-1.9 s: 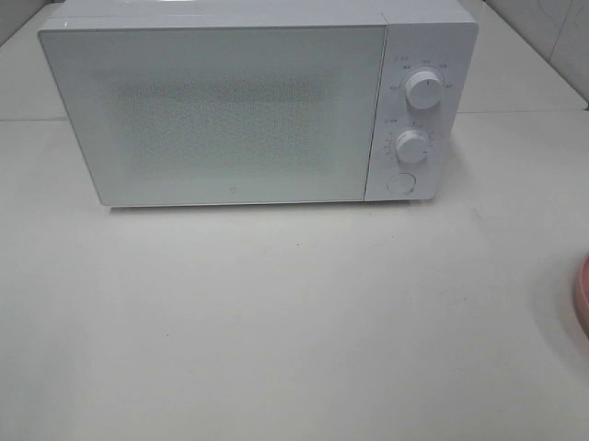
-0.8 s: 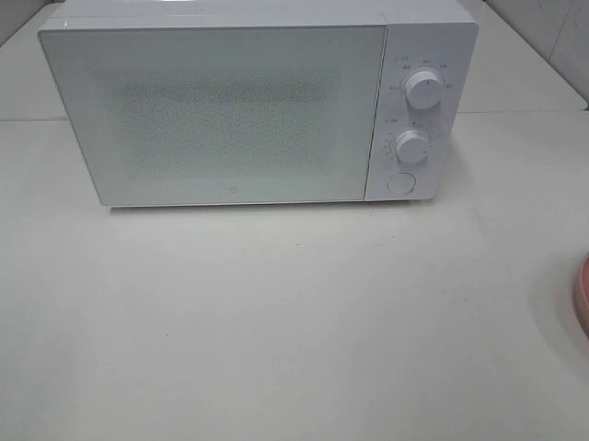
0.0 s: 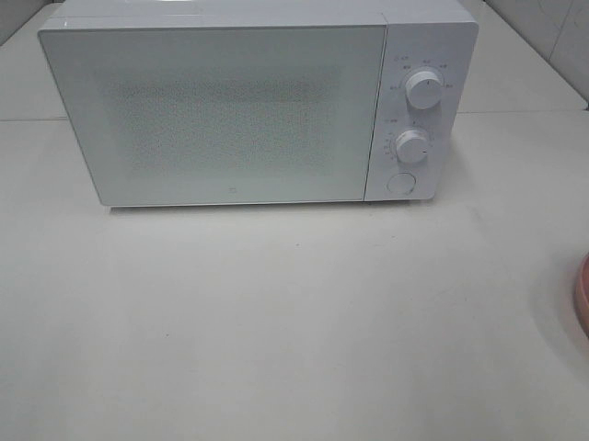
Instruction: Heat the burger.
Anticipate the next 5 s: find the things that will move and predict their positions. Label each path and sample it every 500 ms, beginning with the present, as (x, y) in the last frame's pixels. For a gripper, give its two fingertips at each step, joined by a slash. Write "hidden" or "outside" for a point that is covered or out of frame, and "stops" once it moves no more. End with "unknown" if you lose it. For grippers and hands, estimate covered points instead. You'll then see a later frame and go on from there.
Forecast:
black robot gripper: outside outside (569, 85)/(578, 81) (508, 124)/(518, 121) (461, 138)/(470, 136) (436, 150)/(445, 148) (411, 184)/(420, 183) (440, 180)/(445, 186) (439, 187)/(443, 193) (438, 193)/(440, 200) (434, 196)/(437, 202)

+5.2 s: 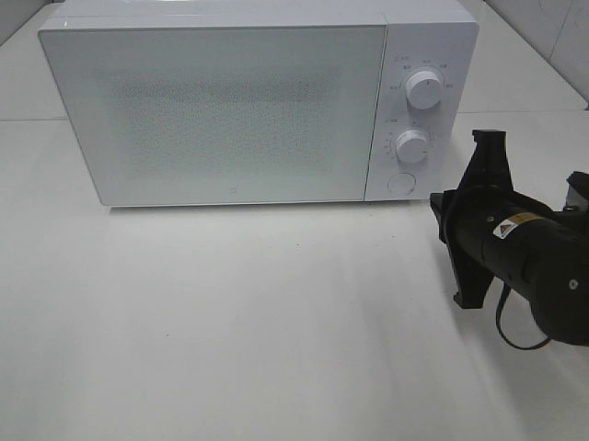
white microwave door: (222, 117) (222, 117) (222, 117) (222, 117) (222, 117) (222, 117) (218, 131) (193, 168) (159, 196) (149, 204) (149, 204)
black robot gripper: (433, 197)/(435, 203) (411, 195)/(413, 200) (402, 184)/(403, 190) (394, 182)/(396, 188) (401, 182)/(403, 188) (398, 180)/(400, 185) (395, 180)/(397, 185) (395, 180)/(397, 186) (397, 179)/(399, 184) (401, 181)/(403, 186) (402, 187)/(405, 192)

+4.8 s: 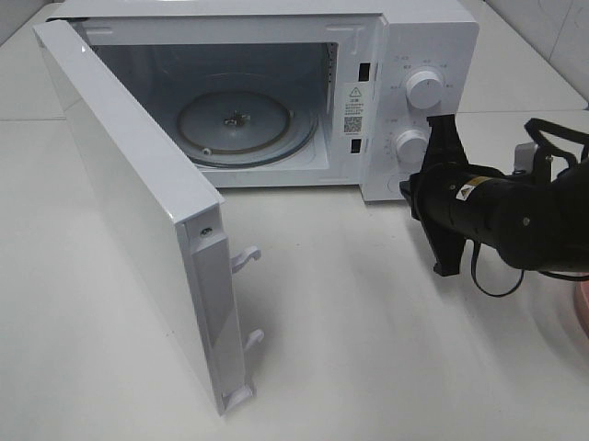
black robot gripper: (401, 186)/(404, 191) (404, 187)/(407, 192) (412, 175)/(416, 181) (424, 177)/(429, 183) (440, 233)/(447, 242) (507, 280)/(524, 281) (508, 297)/(555, 296) (534, 286)/(579, 286) (578, 266)/(587, 267) (580, 274)/(587, 274) (571, 293)/(587, 288)

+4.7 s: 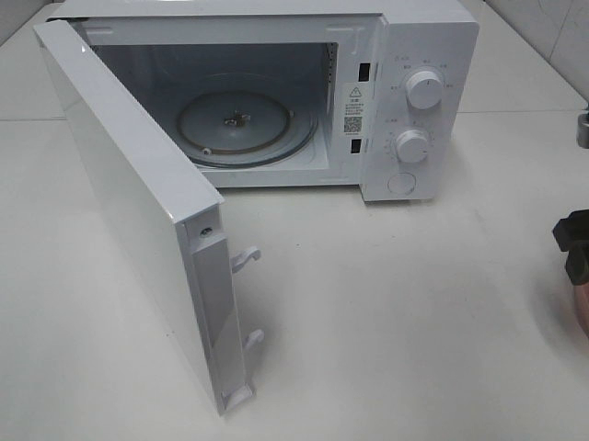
black robot gripper: (577, 280)/(587, 280) (567, 302)/(587, 293) (557, 324)/(587, 306) (554, 340)/(587, 318) (583, 336)/(587, 321) (587, 329)/(587, 316) (587, 320)/(587, 307) (587, 308)/(587, 296) (587, 294)/(587, 282) (585, 286)/(587, 274) (575, 283)/(584, 271)

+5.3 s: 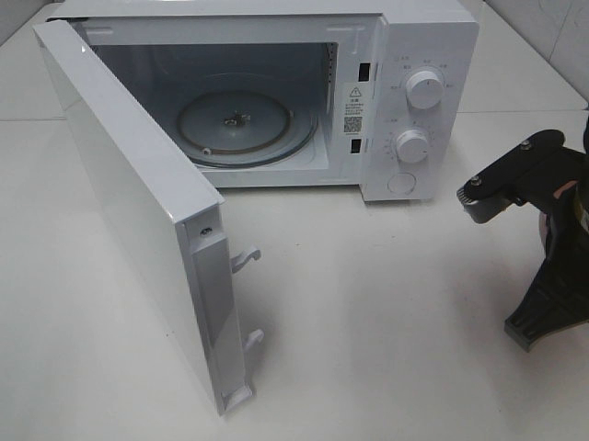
pink plate: (587, 234) (576, 235) (572, 245) (587, 254) (578, 248) (543, 236) (514, 219) (474, 218) (411, 225) (377, 235) (383, 231)
burger: hidden hidden (587, 179) hidden (582, 181) (553, 174) (516, 164) (459, 157) (387, 165) (349, 181) (355, 182)
black robot gripper: (566, 281)/(575, 269) (541, 290)/(550, 277) (546, 303)/(554, 289) (587, 318)/(587, 303) (580, 307)/(585, 292) (563, 290)/(566, 275) (548, 270)/(551, 255) (526, 267)/(529, 252) (482, 274)/(486, 258) (464, 280)/(467, 265) (471, 266)/(475, 252)

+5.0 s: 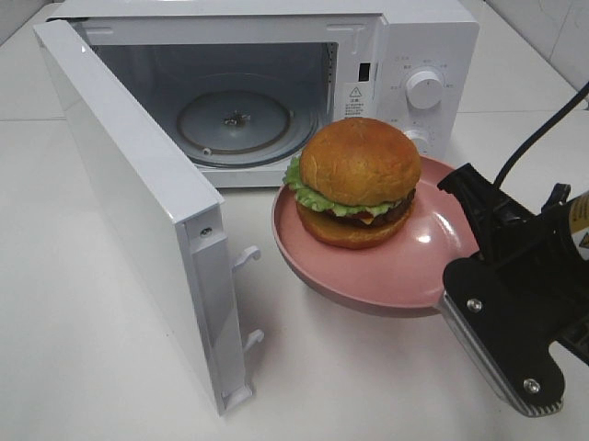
pink plate: (383, 231) (368, 218) (339, 204) (302, 190) (275, 174) (261, 163) (253, 154) (246, 144) (241, 136) (241, 130) (240, 124)
burger: (355, 182) (343, 169) (317, 157) (282, 146) (259, 133) (246, 121) (243, 112) (239, 104) (237, 97) (235, 91) (234, 85)
black robot gripper: (471, 266)/(475, 252) (453, 253)/(456, 239) (416, 237)/(420, 224) (370, 219)/(373, 206) (334, 199)/(337, 186) (310, 184)/(314, 172) (296, 176)/(300, 165) (283, 168)/(285, 157) (272, 161)/(275, 151) (266, 156)/(269, 146) (260, 151)/(263, 142)

